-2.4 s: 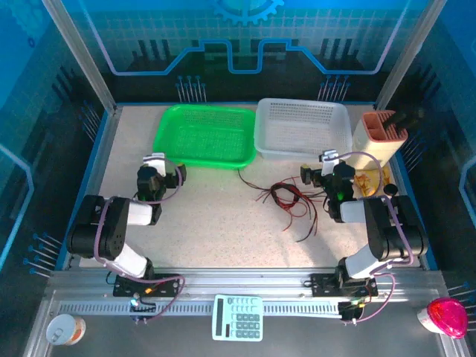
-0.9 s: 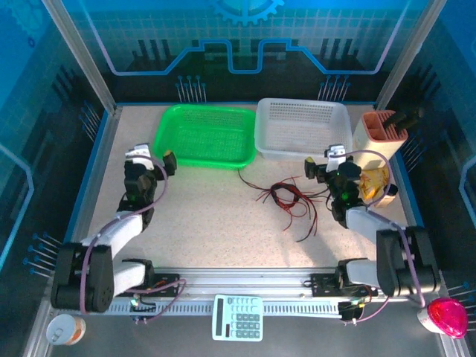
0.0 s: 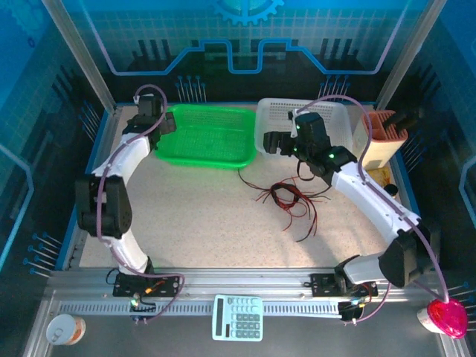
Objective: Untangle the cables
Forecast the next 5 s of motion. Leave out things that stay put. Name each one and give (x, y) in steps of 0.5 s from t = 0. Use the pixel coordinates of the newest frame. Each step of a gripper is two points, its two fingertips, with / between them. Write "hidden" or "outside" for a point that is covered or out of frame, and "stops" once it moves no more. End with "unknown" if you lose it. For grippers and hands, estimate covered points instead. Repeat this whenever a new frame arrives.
green plastic basket: (206, 135) (206, 135) (189, 135) (173, 134) stops
white plastic basket: (303, 129) (303, 129) (303, 129) (303, 129) (279, 131) stops
robot's left gripper: (139, 126)/(165, 120) (142, 126)/(166, 124) (112, 134)/(136, 131) (129, 119)/(154, 114) (142, 134)/(163, 117) (160, 156)/(180, 141) (177, 178)/(197, 164) (180, 165)/(200, 153) (202, 161)/(223, 152) (211, 167)/(233, 159) (213, 169)/(235, 161)
robot's right gripper: (269, 137)/(296, 137) (261, 132)/(287, 132) (253, 129)/(277, 129) (239, 129)/(262, 129) (214, 136)/(235, 136) (231, 117)/(255, 118) (272, 185)/(294, 184) (296, 188)/(315, 190) (333, 197)/(345, 205) (325, 196)/(335, 204) (326, 197)/(327, 197)

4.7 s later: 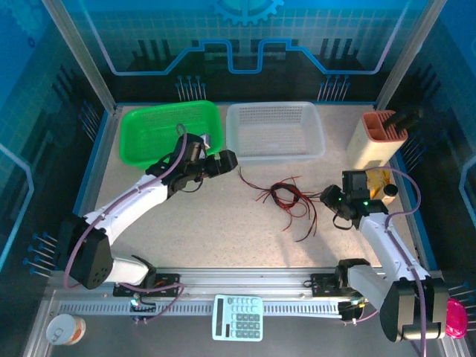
bundle of red and black cables: (289, 199) (286, 198) (267, 177) (248, 180) (241, 189) (237, 197) (235, 202) (235, 204) (230, 213) (222, 224) (222, 224)
black cable: (294, 195) (290, 193) (268, 162) (246, 164) (243, 163) (248, 153) (259, 139) (276, 109) (281, 91) (271, 105) (267, 119)
red cable: (290, 200) (288, 199) (269, 178) (250, 181) (243, 191) (239, 198) (237, 203) (236, 205) (232, 212) (225, 222) (225, 222)
robot's left gripper: (213, 169)/(234, 161) (213, 169)/(235, 161) (211, 165)/(233, 159) (220, 164)/(242, 165) (233, 160)/(250, 164) (228, 173)/(243, 175) (223, 177)/(238, 179) (220, 180)/(236, 182) (219, 168)/(240, 170) (215, 160)/(238, 160) (213, 157)/(237, 156)
robot's right gripper: (325, 196)/(333, 202) (316, 178)/(316, 178) (274, 115)/(274, 115) (250, 126)/(250, 126) (233, 130)/(234, 130) (277, 102)/(277, 102) (306, 106)/(306, 107) (332, 52)/(332, 52) (326, 48)/(326, 48) (317, 58)/(317, 59) (295, 77)/(296, 77)

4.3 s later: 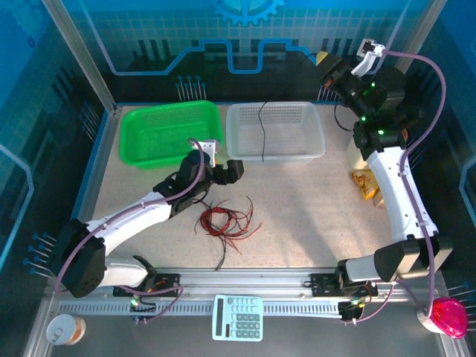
bundle of red and black cables: (222, 224) (222, 224) (222, 224) (222, 224) (222, 224) (222, 224) (222, 224) (222, 224) (222, 224) (230, 219) (248, 206)
black cable: (272, 100) (269, 114) (265, 127) (262, 141) (273, 144) stops
red cable: (225, 222) (225, 222) (225, 222) (225, 222) (225, 222) (225, 222) (225, 222) (225, 222) (225, 222) (231, 215) (245, 199)
robot's left gripper: (217, 161)/(240, 162) (214, 159)/(237, 159) (213, 155)/(237, 154) (215, 156)/(238, 155) (216, 157)/(239, 155) (216, 157)/(239, 155) (216, 158)/(238, 155) (202, 170)/(225, 166) (192, 177)/(214, 170) (191, 177)/(213, 170) (198, 180)/(219, 175)
robot's right gripper: (320, 55)/(320, 55) (311, 63)/(311, 64) (273, 113)/(274, 113) (293, 138)/(294, 138) (314, 146)/(315, 146) (303, 131)/(319, 137) (288, 115)/(306, 120) (255, 180)/(273, 180) (243, 208)/(259, 207) (247, 204)/(248, 204) (263, 170)/(263, 170)

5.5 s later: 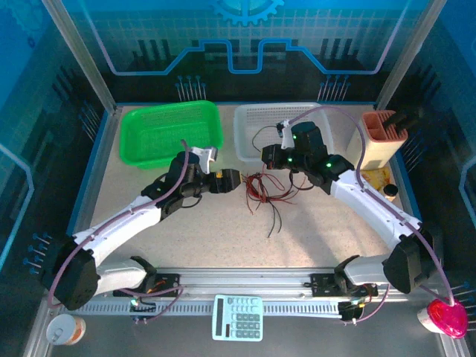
robot's left gripper: (221, 175)/(240, 175) (242, 168)/(254, 172) (251, 163)/(260, 167) (254, 162)/(264, 167) (250, 162)/(263, 170) (243, 165)/(256, 173) (251, 161)/(261, 168) (255, 161)/(262, 166) (261, 163)/(261, 163) (260, 162)/(261, 162) (264, 151)/(264, 152)
robot's right gripper: (262, 153)/(262, 153) (260, 150)/(261, 150) (258, 152)/(258, 152) (257, 151)/(257, 151) (257, 151)/(258, 151) (257, 149)/(257, 149) (254, 150)/(254, 150) (252, 151)/(253, 151) (252, 150)/(253, 150) (277, 152)/(292, 151) (272, 182)/(288, 180)

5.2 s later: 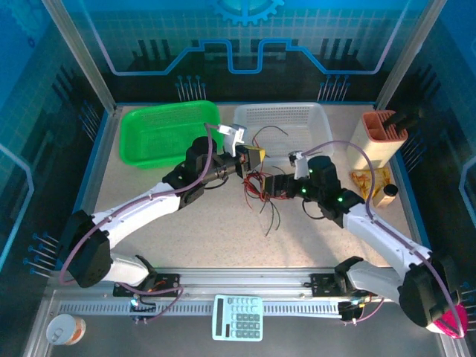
bundle of red and black cables: (263, 190) (267, 183) (271, 175) (274, 185) (277, 194) (275, 195) stops
red cable: (257, 176) (262, 168) (267, 160) (270, 155) (257, 141) (192, 93) (177, 94) (174, 109) (168, 136) (165, 142) (165, 143)
robot's left gripper: (264, 151)/(264, 151) (266, 151)/(266, 151) (269, 145)/(270, 145) (264, 126)/(264, 126) (234, 93)/(235, 93) (172, 57)/(172, 56) (156, 49)/(156, 49) (160, 59)/(161, 59) (176, 103)/(176, 103) (170, 127)/(171, 127) (162, 136)/(177, 138)
robot's right gripper: (265, 180)/(281, 178) (251, 172)/(266, 169) (253, 172)/(266, 171) (265, 190)/(269, 190) (270, 200)/(274, 200) (271, 202)/(277, 202) (266, 199)/(283, 199) (266, 185)/(285, 182) (271, 186)/(290, 183) (275, 188)/(295, 184) (277, 188)/(297, 185)

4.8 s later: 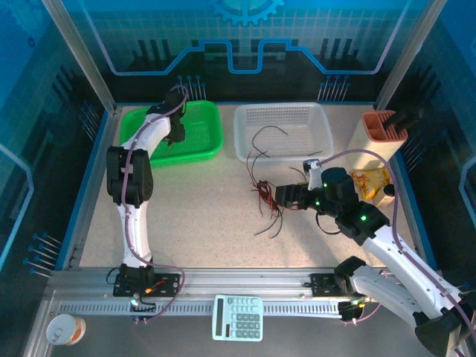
bundle of red and black cables: (272, 196) (272, 196) (272, 196) (272, 196) (272, 196) (272, 196) (272, 196) (272, 196) (272, 197) (271, 192) (268, 181)
red cable: (164, 143) (168, 144) (159, 145) (154, 146) stops
robot's left gripper: (165, 137)/(173, 138) (163, 129)/(183, 130) (167, 111)/(191, 105) (195, 154)/(215, 147) (195, 177)/(214, 169) (196, 176)/(215, 169) (198, 175)/(216, 167) (198, 175)/(217, 167) (199, 175)/(217, 168) (199, 175)/(218, 168) (219, 167)/(236, 167)
robot's right gripper: (277, 188)/(297, 185) (277, 188)/(297, 185) (275, 186)/(296, 183) (269, 167)/(284, 169) (270, 163)/(284, 165) (262, 152)/(273, 155) (259, 145)/(272, 148) (257, 148)/(268, 151) (258, 148)/(261, 149) (261, 142)/(262, 142) (260, 134)/(260, 134)

